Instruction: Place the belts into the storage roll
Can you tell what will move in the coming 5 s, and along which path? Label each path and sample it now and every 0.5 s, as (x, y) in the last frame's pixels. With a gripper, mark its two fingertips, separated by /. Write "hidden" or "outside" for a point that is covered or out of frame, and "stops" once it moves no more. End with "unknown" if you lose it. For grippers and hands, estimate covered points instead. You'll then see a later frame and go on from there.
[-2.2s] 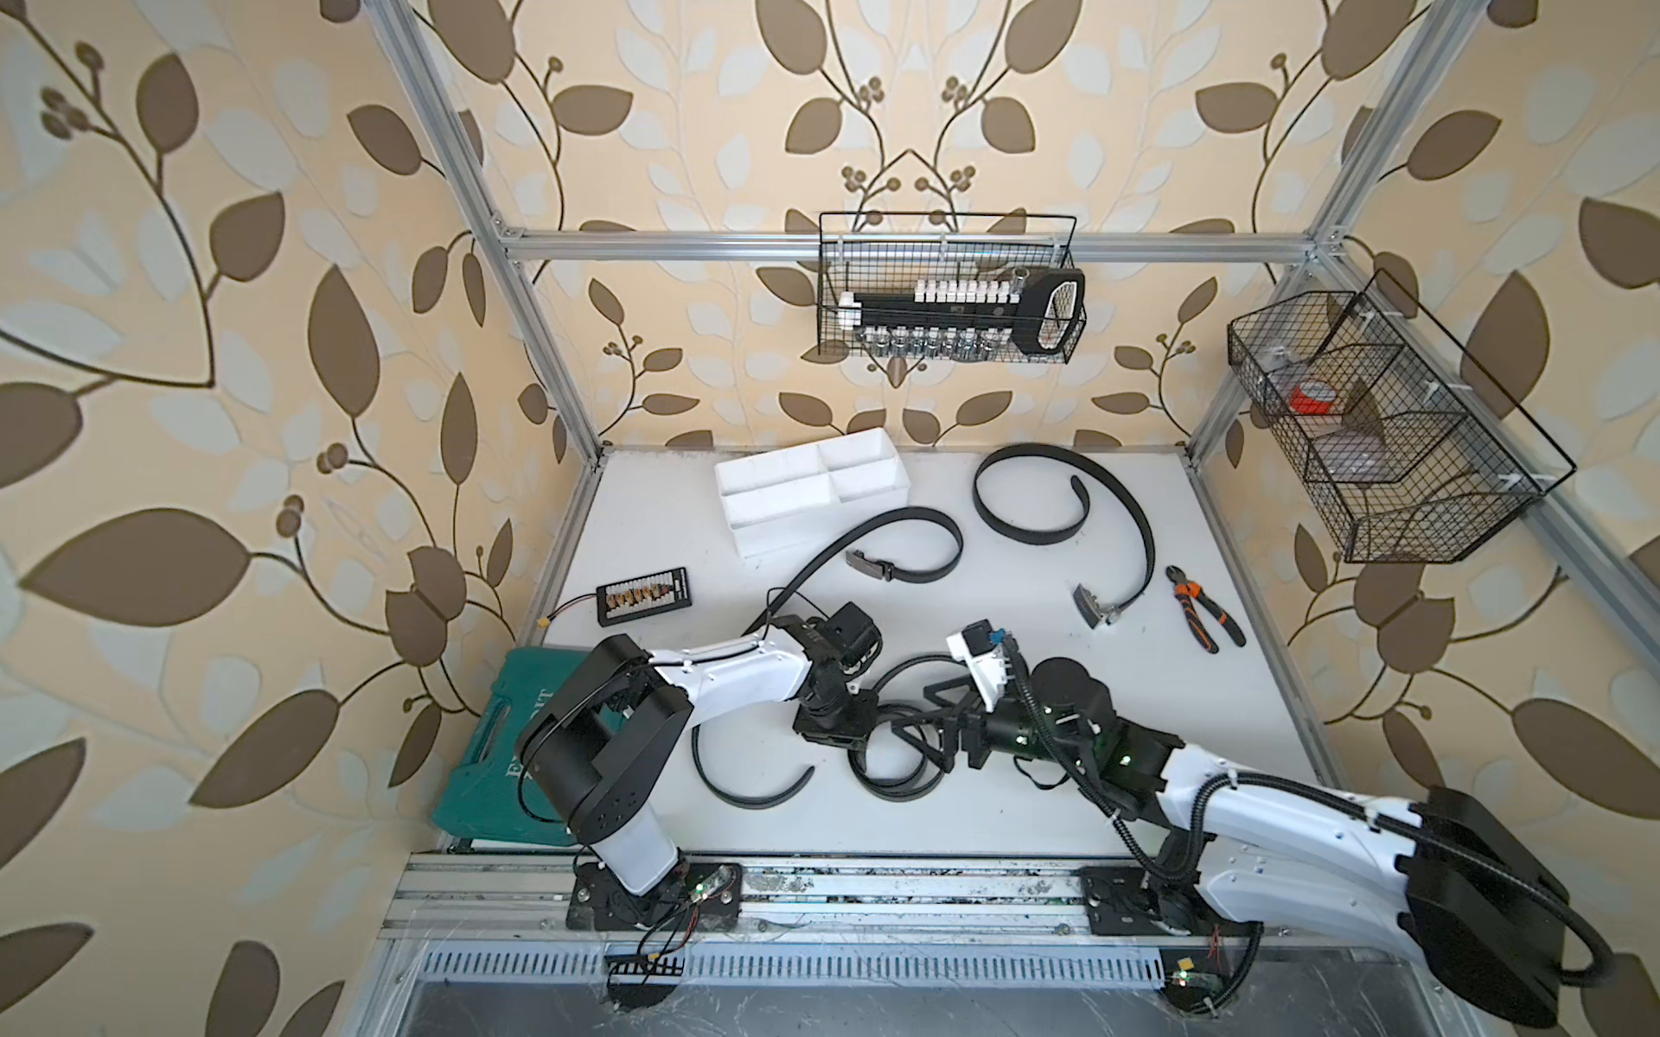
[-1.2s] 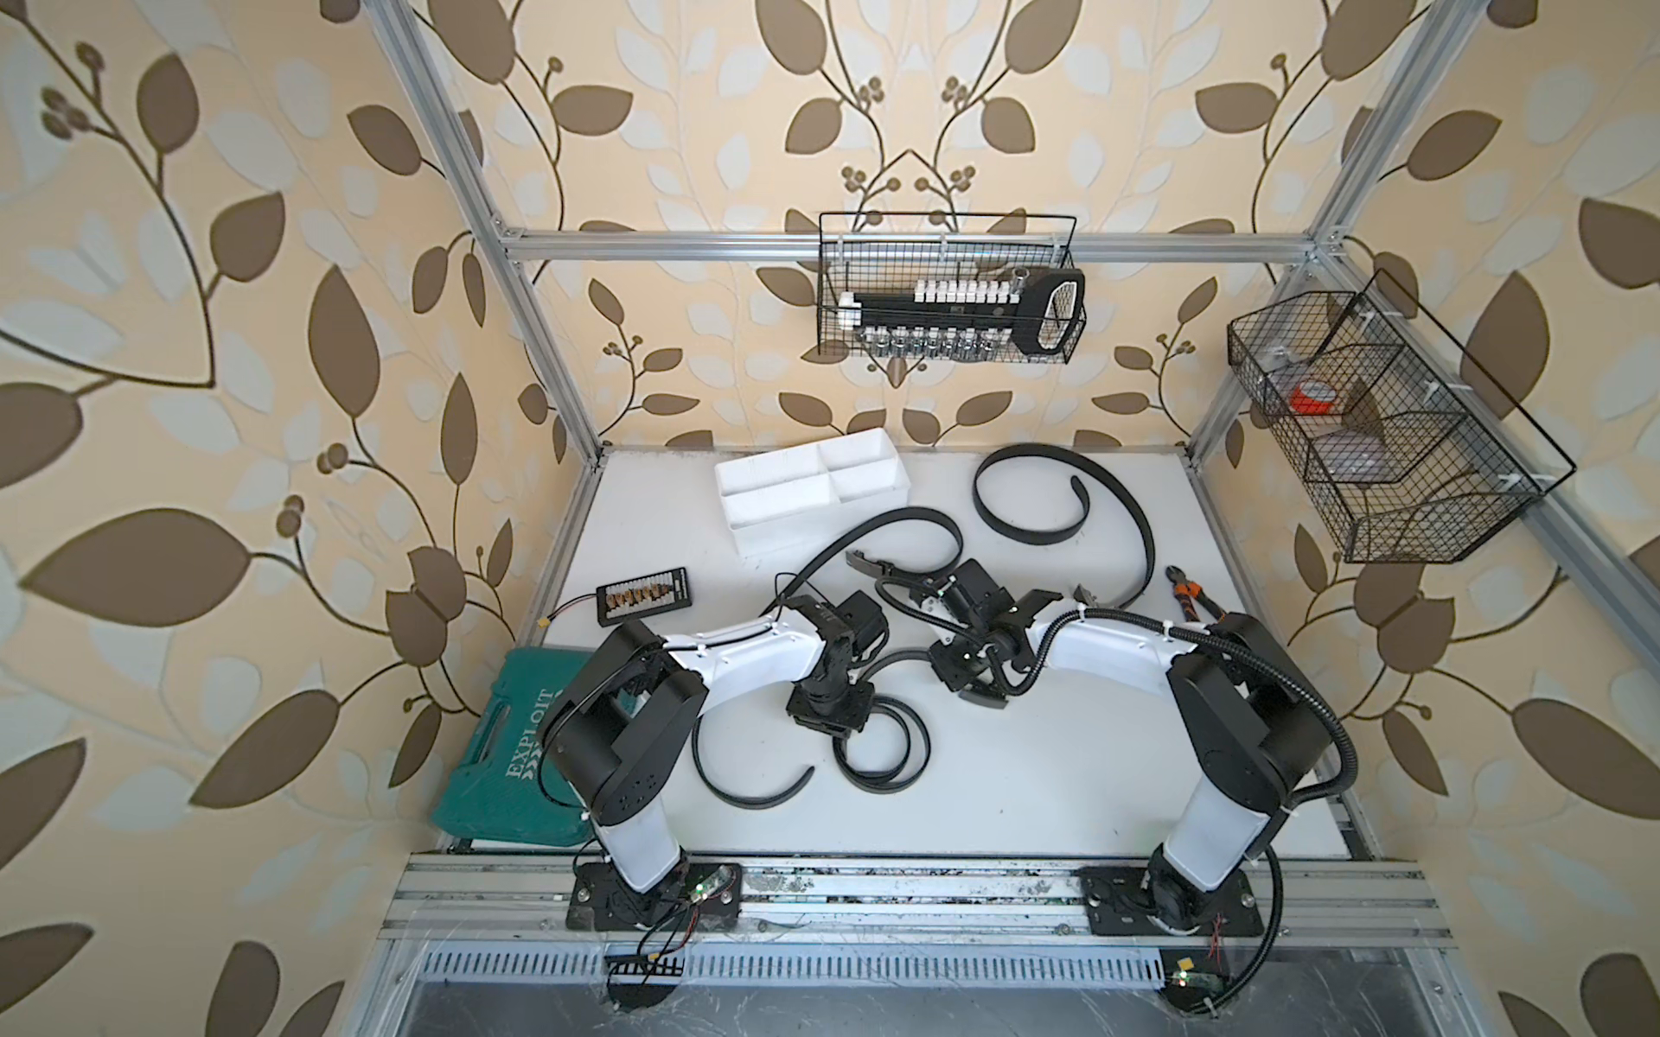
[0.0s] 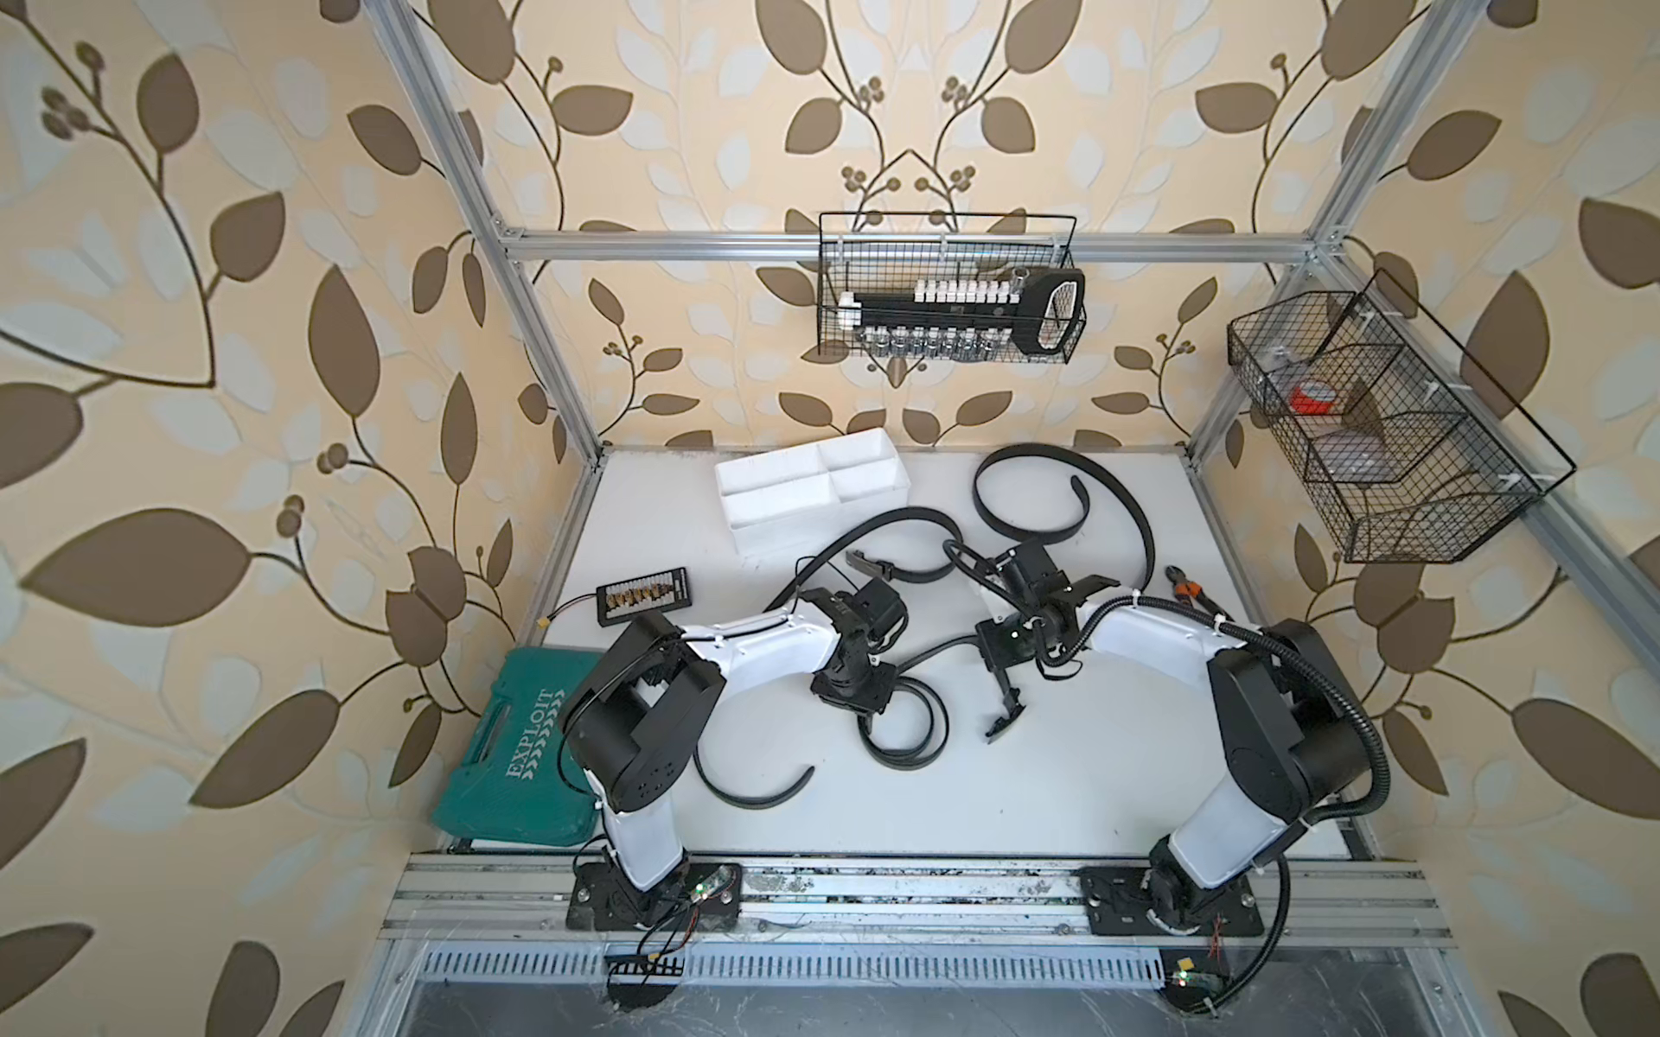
coiled black belt: (923, 710) (929, 708) (934, 708) (944, 692) (934, 695) (924, 698) (918, 699) (933, 696) (947, 692) stops
robot's left gripper: (860, 705)/(871, 708) (861, 708)/(871, 711) (864, 712)/(874, 715) (871, 691)/(879, 694) (862, 663)/(871, 667) (864, 661)/(872, 664) (870, 664)/(878, 666) (878, 686)/(906, 689) (859, 736)/(921, 742) (897, 734)/(940, 742) (888, 723)/(905, 727)
robot's right gripper: (985, 651)/(987, 650) (1003, 649)/(1005, 649) (1015, 652)/(1017, 652) (1025, 659)/(1027, 659) (985, 648)/(1030, 652) (934, 646)/(969, 650) (913, 676)/(939, 678) (938, 677)/(945, 676) (969, 671)/(975, 670) stops

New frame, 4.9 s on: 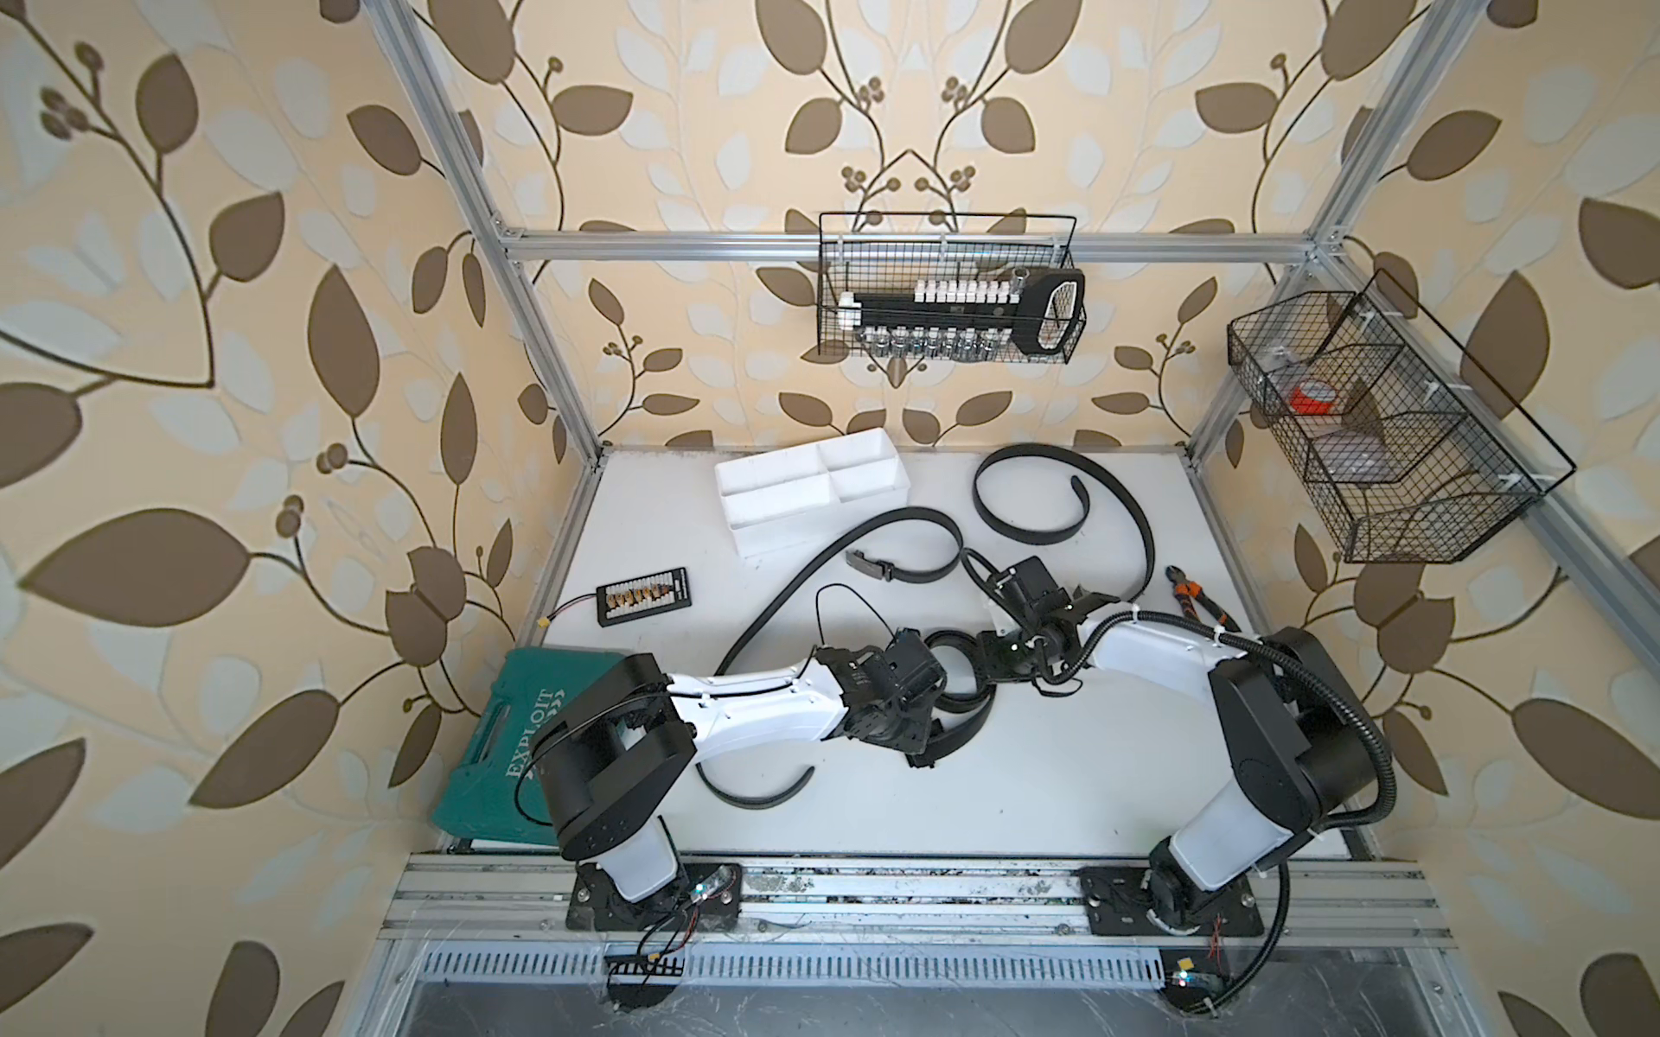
robot's left gripper: (897, 726)/(917, 731) (863, 694)/(905, 700) (887, 716)/(928, 726) (916, 713)/(957, 721) (920, 737)/(936, 742) (884, 689)/(893, 690) (885, 654)/(894, 654) (872, 666)/(889, 664) (846, 658)/(889, 651) (831, 716)/(891, 699) (870, 748)/(930, 725)

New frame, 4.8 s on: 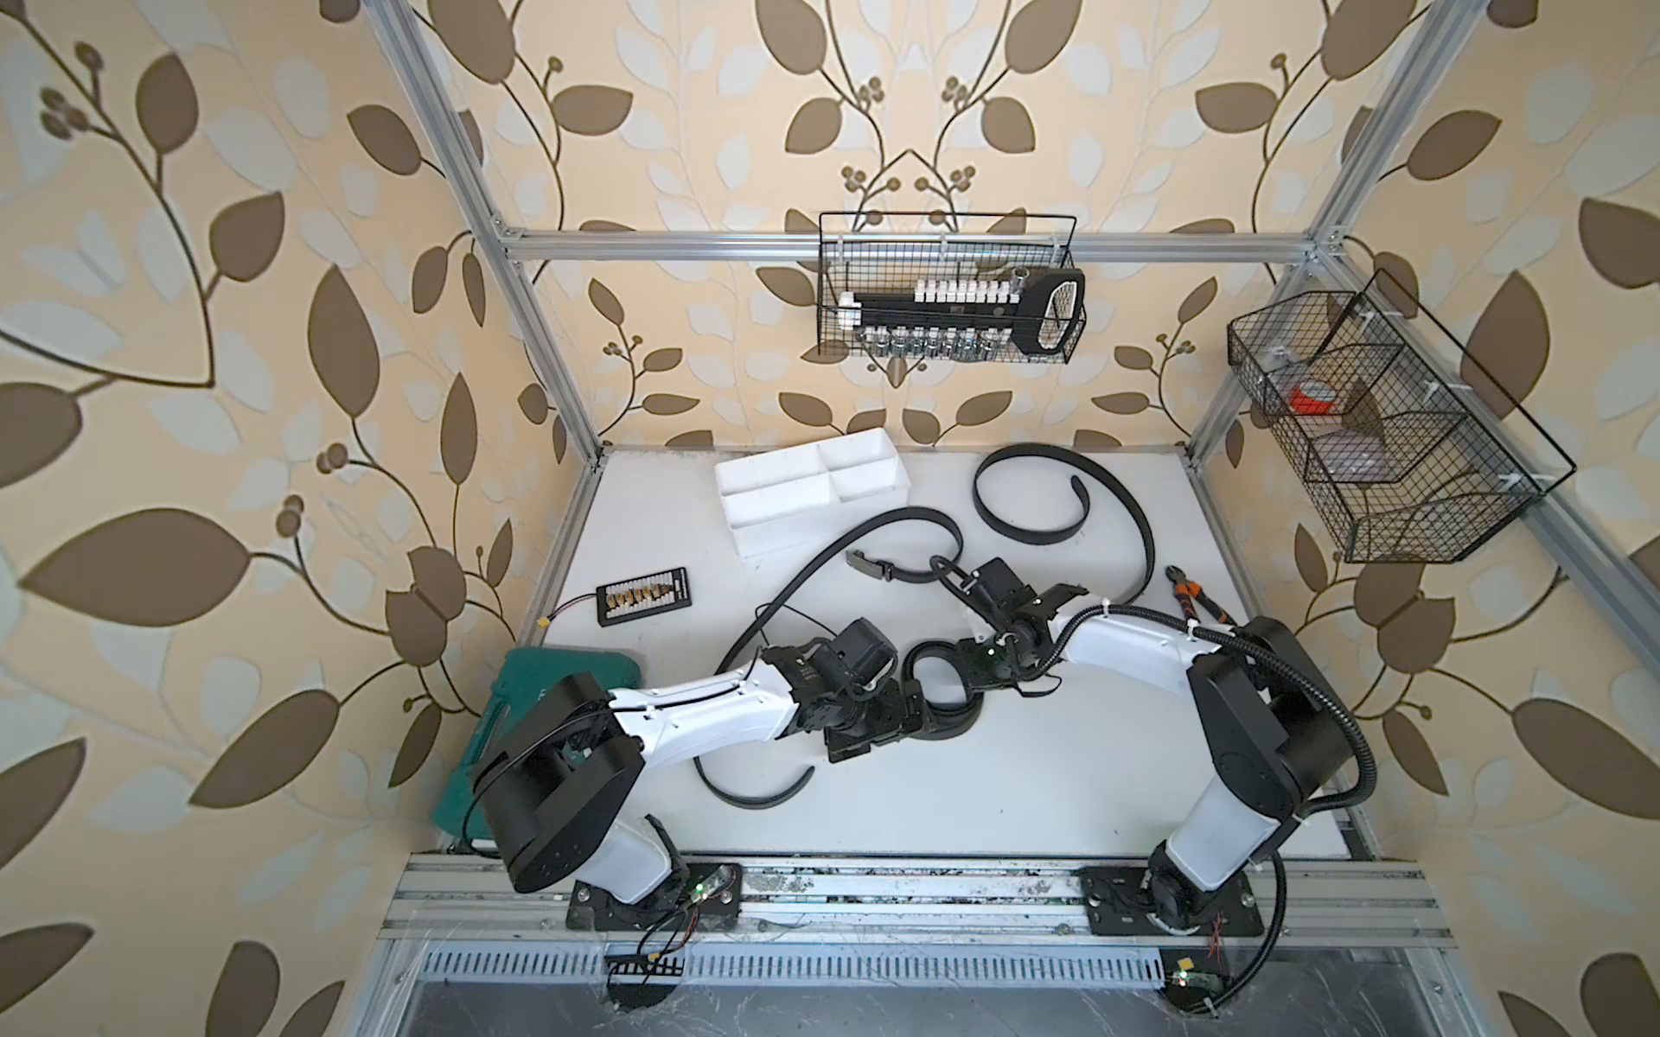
robot's left gripper: (871, 743)/(931, 722) (879, 732)/(937, 708) (886, 705)/(939, 681) (872, 711)/(930, 689) (881, 728)/(937, 700) (905, 726)/(958, 695) (875, 751)/(929, 721) (900, 772)/(954, 736) (906, 774)/(958, 735) (898, 737)/(943, 693) (910, 722)/(956, 680)

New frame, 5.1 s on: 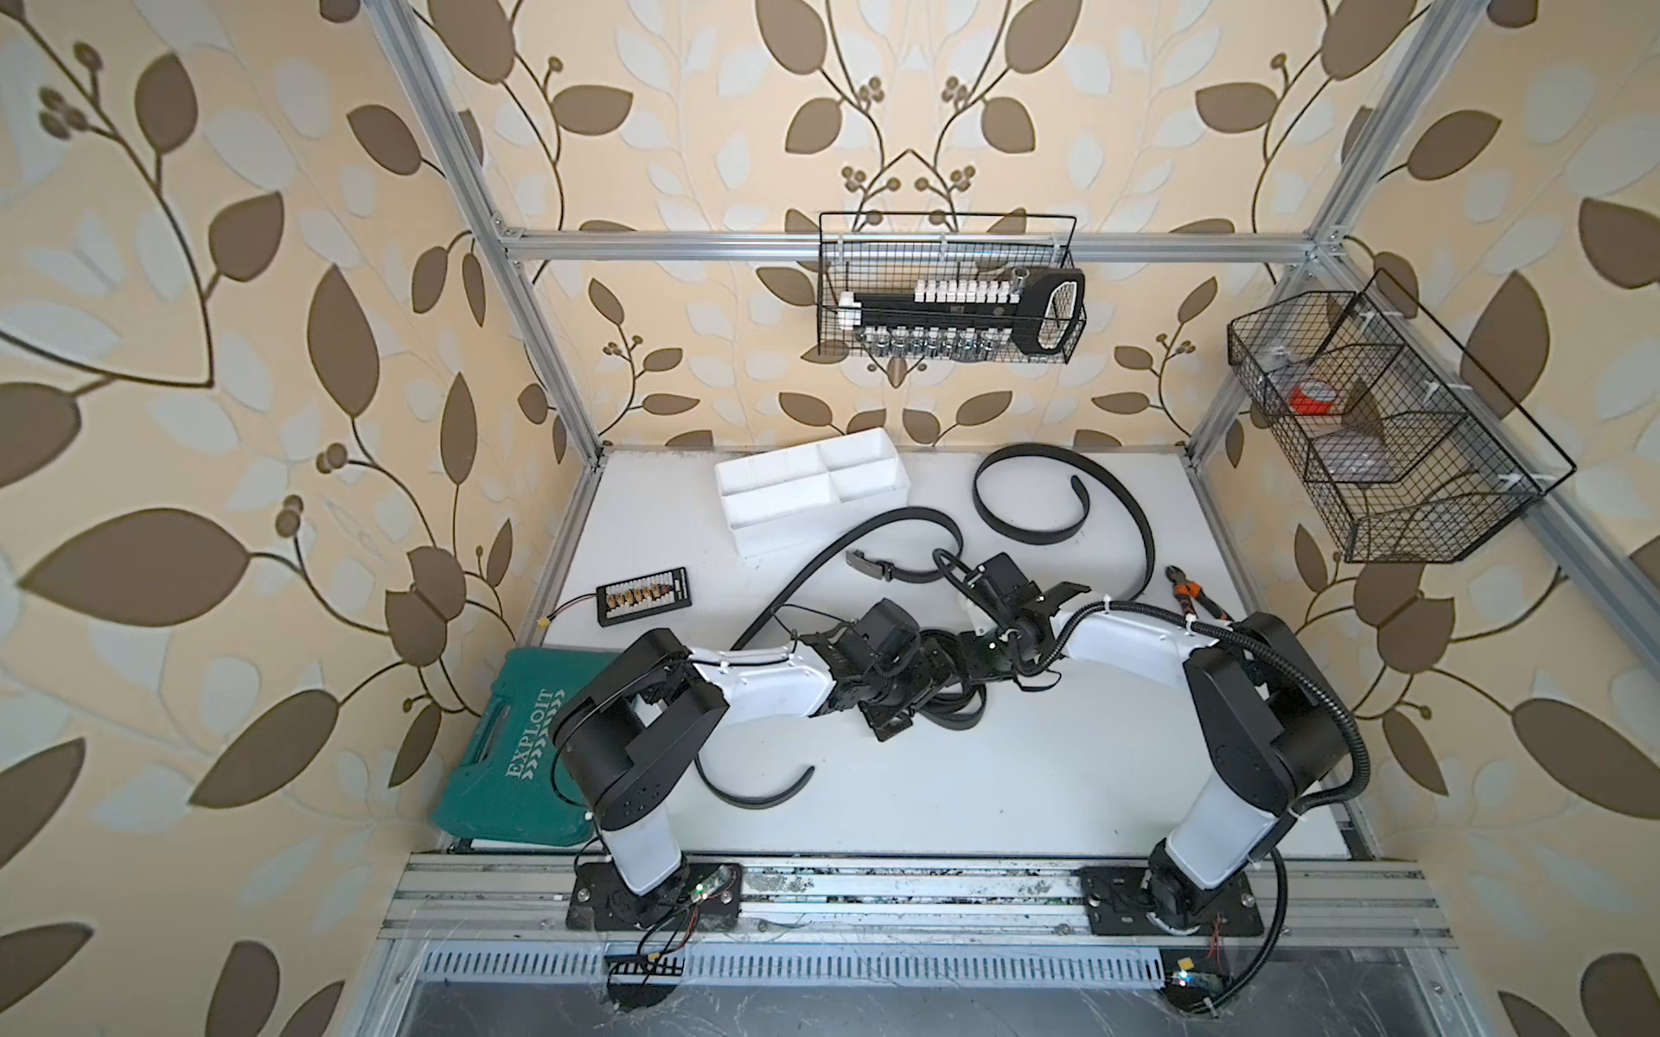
coiled black belt: (944, 682) (947, 682) (952, 679) (952, 679) (952, 683) (920, 667) stops
robot's left gripper: (912, 718)/(958, 677) (897, 701)/(947, 671) (902, 695)/(942, 678) (913, 691)/(929, 685) (913, 693)/(930, 689) (875, 677)/(893, 675) (860, 679)/(879, 678) (857, 683)/(876, 682) (857, 682)/(875, 681) (861, 674)/(879, 673) (862, 667)/(892, 665)
robot's right gripper: (965, 673)/(972, 672) (971, 675)/(977, 674) (974, 677)/(980, 675) (975, 680)/(982, 678) (976, 627)/(1014, 622) (928, 686)/(978, 635) (914, 734)/(931, 661) (915, 725)/(917, 663) (908, 708)/(907, 682) (911, 700)/(911, 678) (912, 695)/(912, 673)

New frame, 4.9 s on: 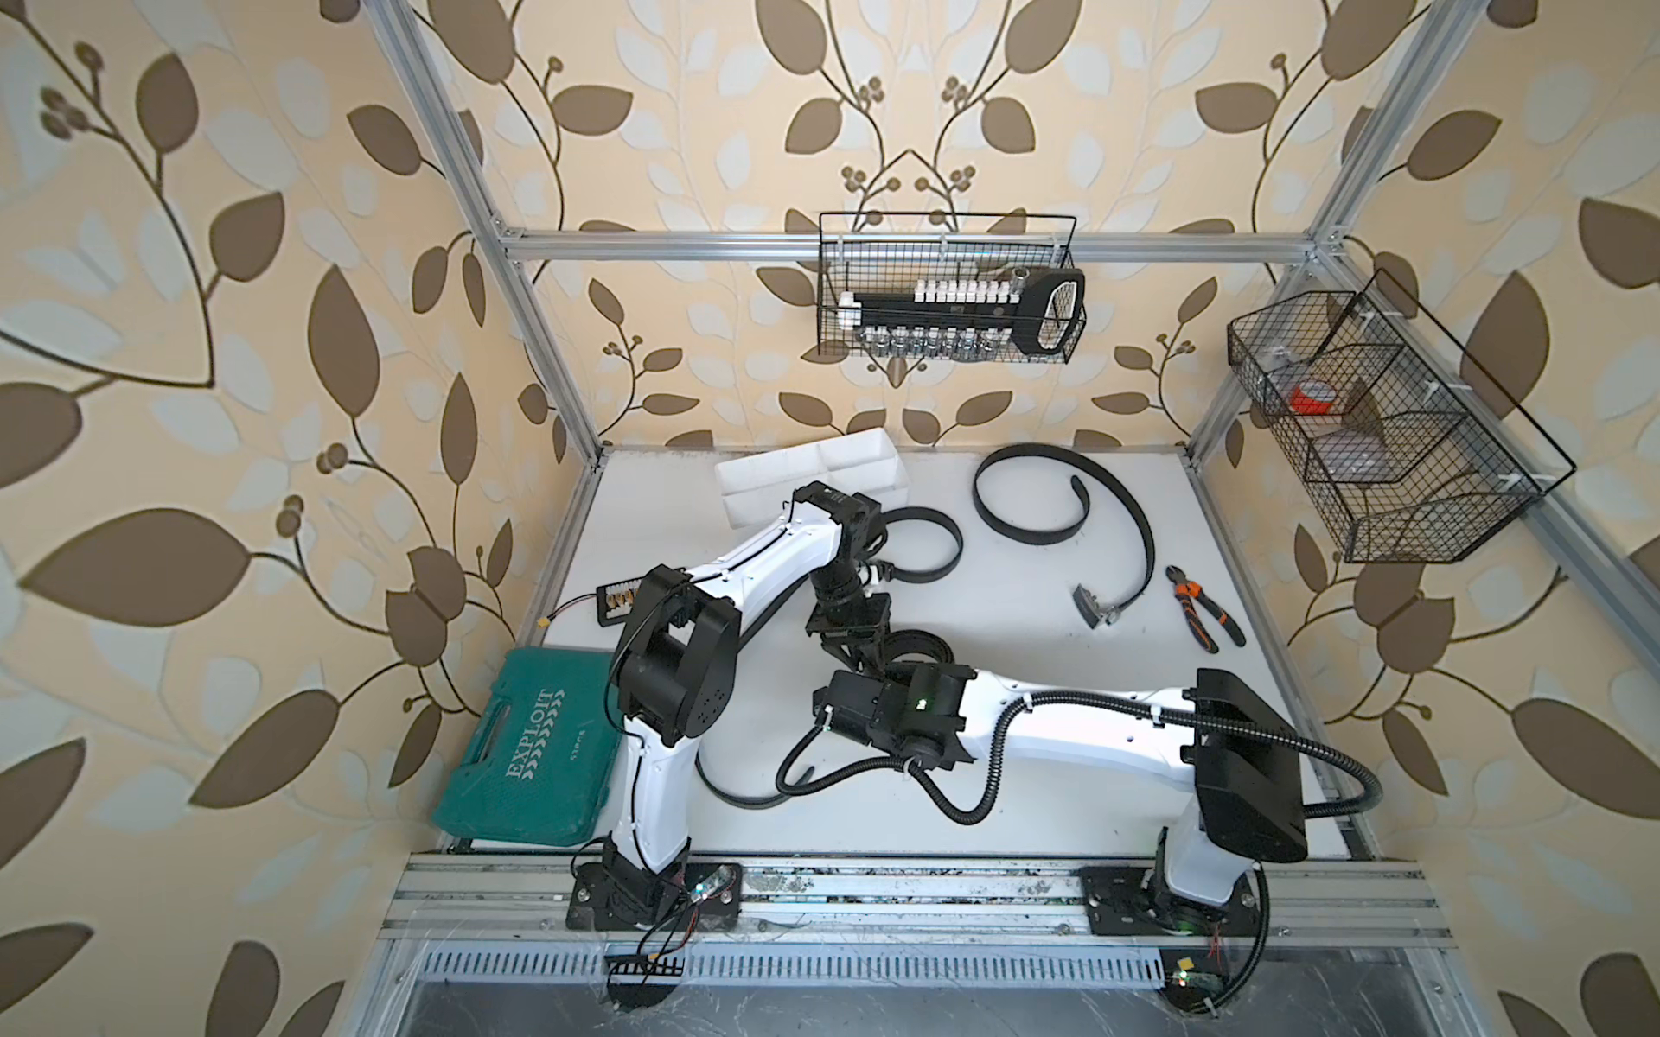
coiled black belt: (910, 661) (918, 658) (903, 595) (887, 531) (878, 487) (878, 472) (879, 470) (886, 465) (858, 462) (822, 466) (790, 486)
robot's left gripper: (862, 670)/(882, 669) (847, 614)/(901, 586) (742, 593)/(783, 549) (700, 616)/(753, 581) (700, 622)/(754, 588) (704, 623)/(757, 590) (707, 623)/(759, 589) (710, 619)/(761, 586) (711, 622)/(762, 588) (688, 618)/(743, 585) (658, 627)/(719, 592)
robot's right gripper: (911, 697)/(912, 675) (916, 694)/(919, 672) (919, 648)/(929, 628) (863, 526)/(877, 511) (857, 478)/(873, 469) (844, 453)/(860, 453) (852, 435)/(857, 437) (869, 438)/(873, 441) (841, 420)/(844, 423) (810, 432)/(813, 435) (768, 454)/(770, 458)

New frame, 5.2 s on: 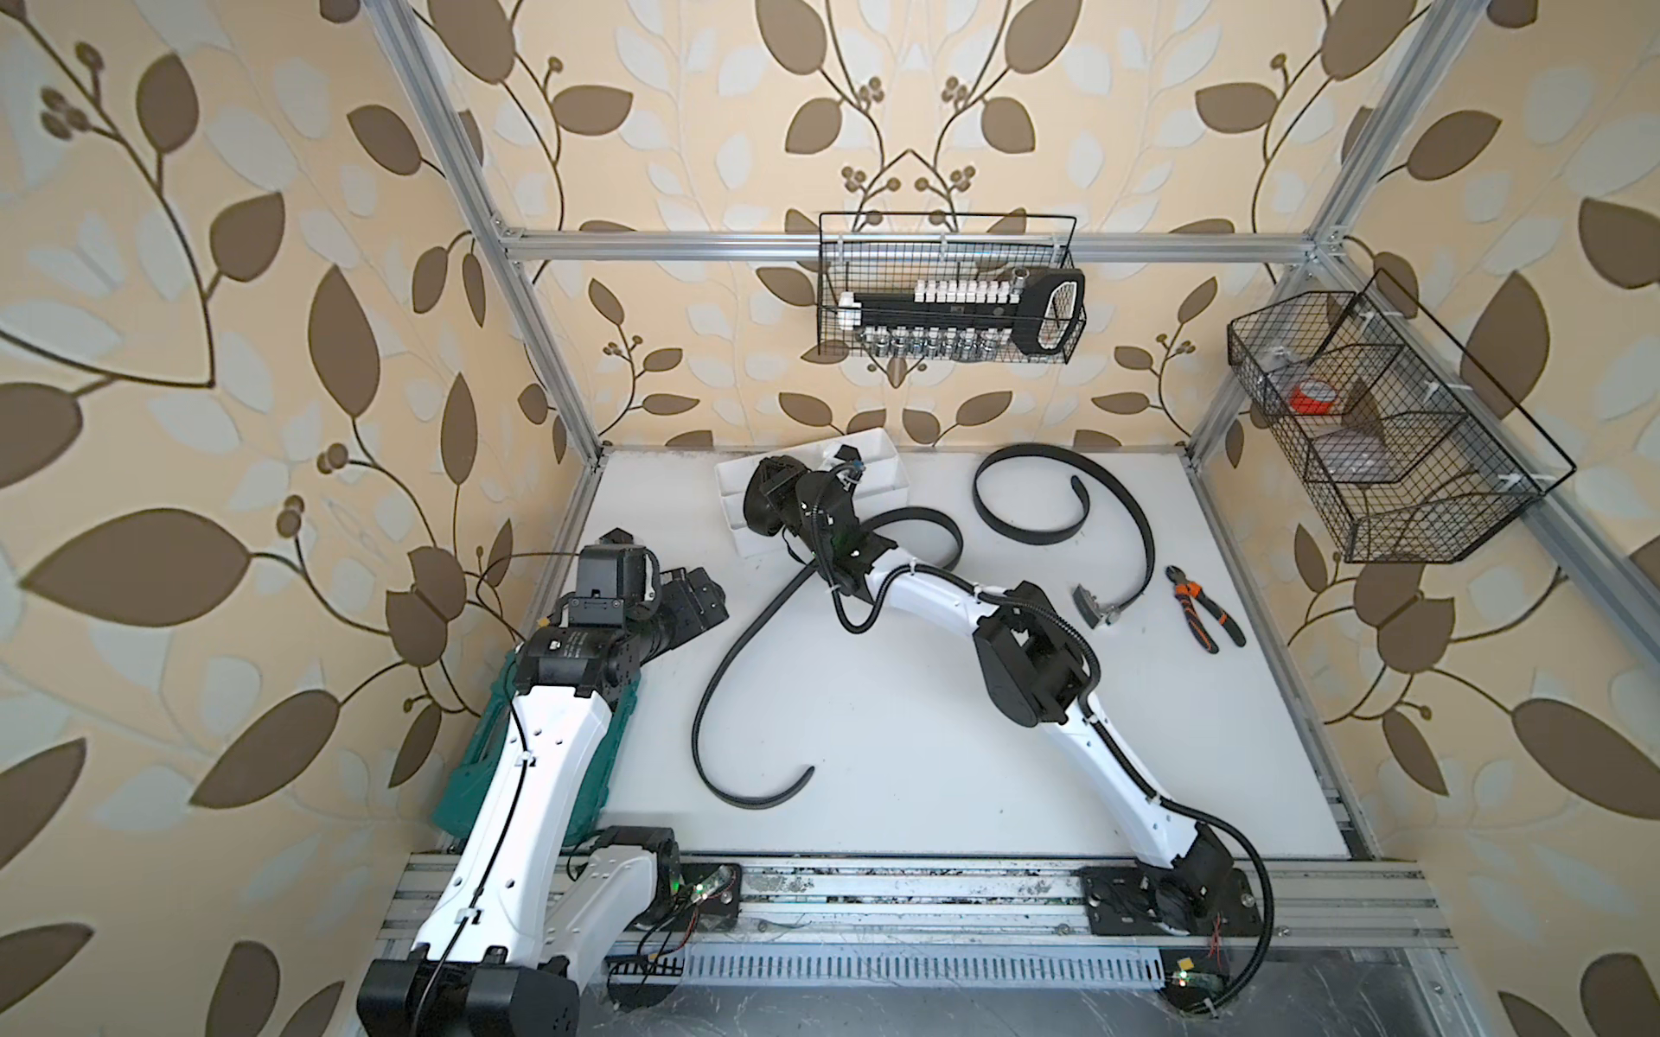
robot's left gripper: (658, 627)/(719, 593) (658, 628)/(719, 593) (658, 628)/(719, 593) (659, 628)/(720, 593) (659, 628)/(720, 594) (659, 628)/(720, 593) (657, 626)/(718, 591) (687, 633)/(745, 600) (745, 657)/(813, 644) (736, 598)/(796, 594) (757, 609)/(789, 608)
robot's right gripper: (767, 458)/(769, 462) (782, 448)/(783, 452) (790, 448)/(792, 452) (788, 452)/(790, 456) (788, 450)/(794, 465) (782, 449)/(797, 477) (772, 435)/(790, 462) (876, 472)/(930, 476) (957, 607)/(1014, 606) (963, 621)/(1016, 621) (966, 626)/(1020, 626)

